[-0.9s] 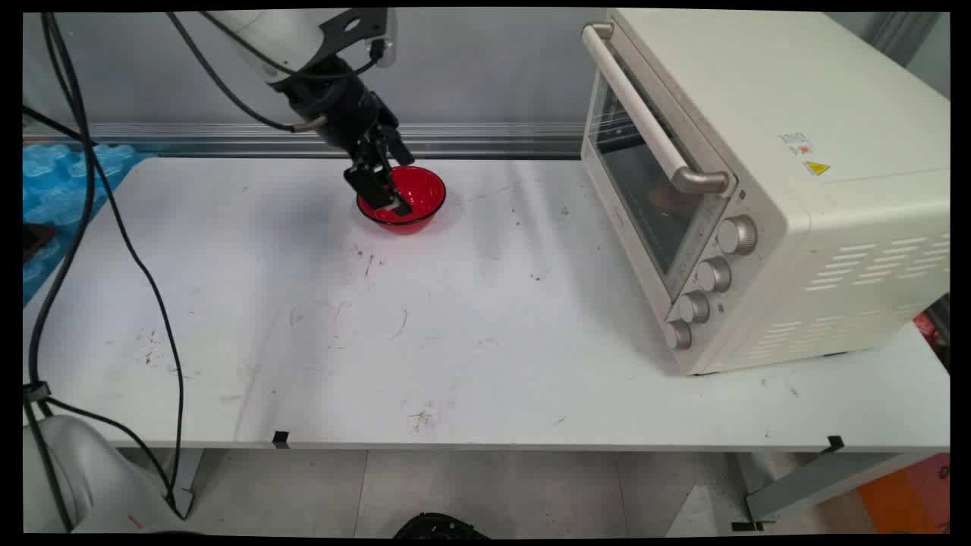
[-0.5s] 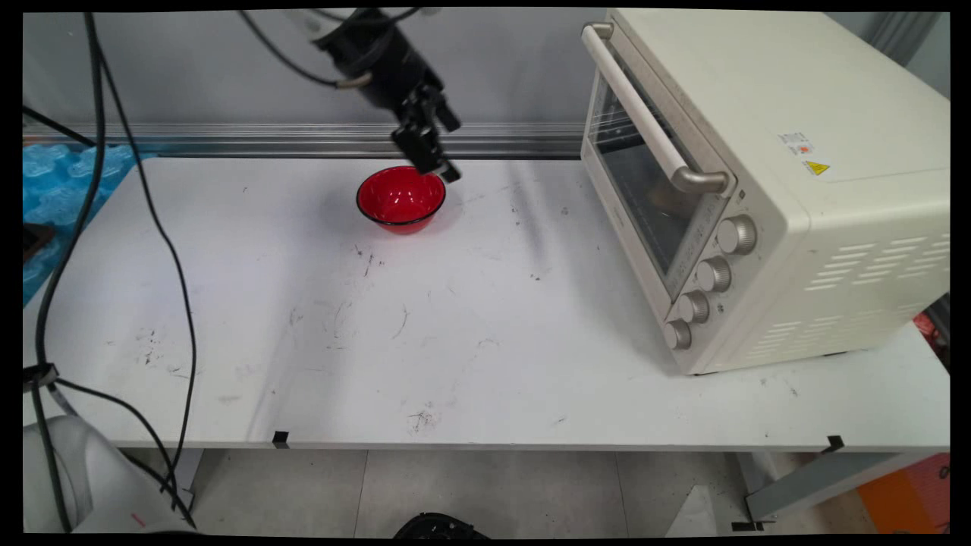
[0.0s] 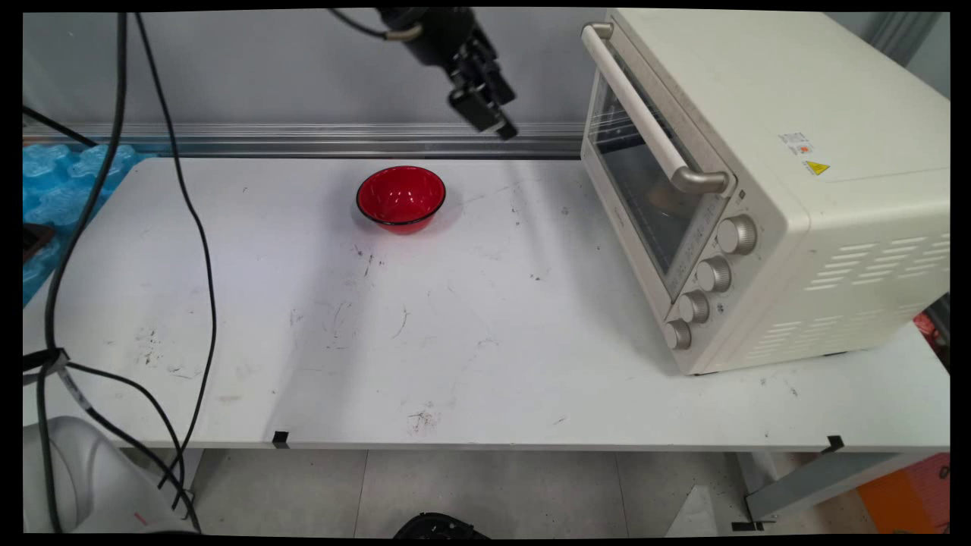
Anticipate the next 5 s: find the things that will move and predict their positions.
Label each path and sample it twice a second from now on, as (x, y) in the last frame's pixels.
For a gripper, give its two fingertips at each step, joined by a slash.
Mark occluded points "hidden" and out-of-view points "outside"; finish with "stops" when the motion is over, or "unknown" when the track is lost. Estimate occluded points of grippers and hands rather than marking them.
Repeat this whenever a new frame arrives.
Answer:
glass oven door with handle: (646, 164) (646, 164) (646, 164) (646, 164) (646, 164) (646, 164) (637, 167) (622, 171) (607, 175) (591, 183) (581, 188)
black robot gripper: (510, 135)/(508, 99) (569, 87)/(559, 55) (615, 71)/(602, 39) (640, 72)/(626, 42) (647, 86)/(634, 58) (654, 101)/(642, 74) (638, 115)/(627, 90) (610, 129)/(600, 106) (582, 142)/(573, 122) (551, 153)/(543, 134) (534, 163)/(527, 144)

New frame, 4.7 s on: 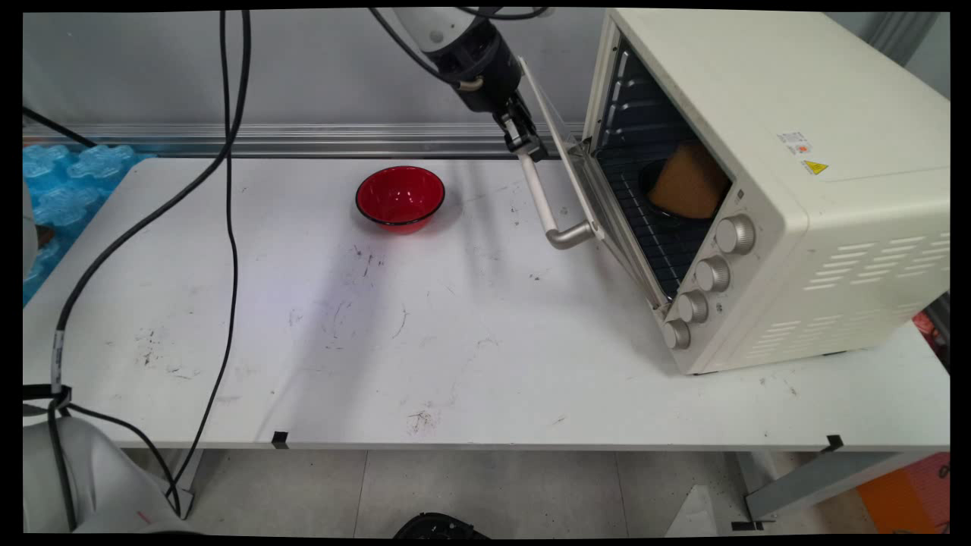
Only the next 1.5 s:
glass oven door with handle: (586, 185) (579, 190) (573, 194) (567, 199)
black robot gripper: (540, 156)/(532, 138) (531, 167)/(524, 147) (523, 178)/(516, 156) (514, 188)/(508, 164)

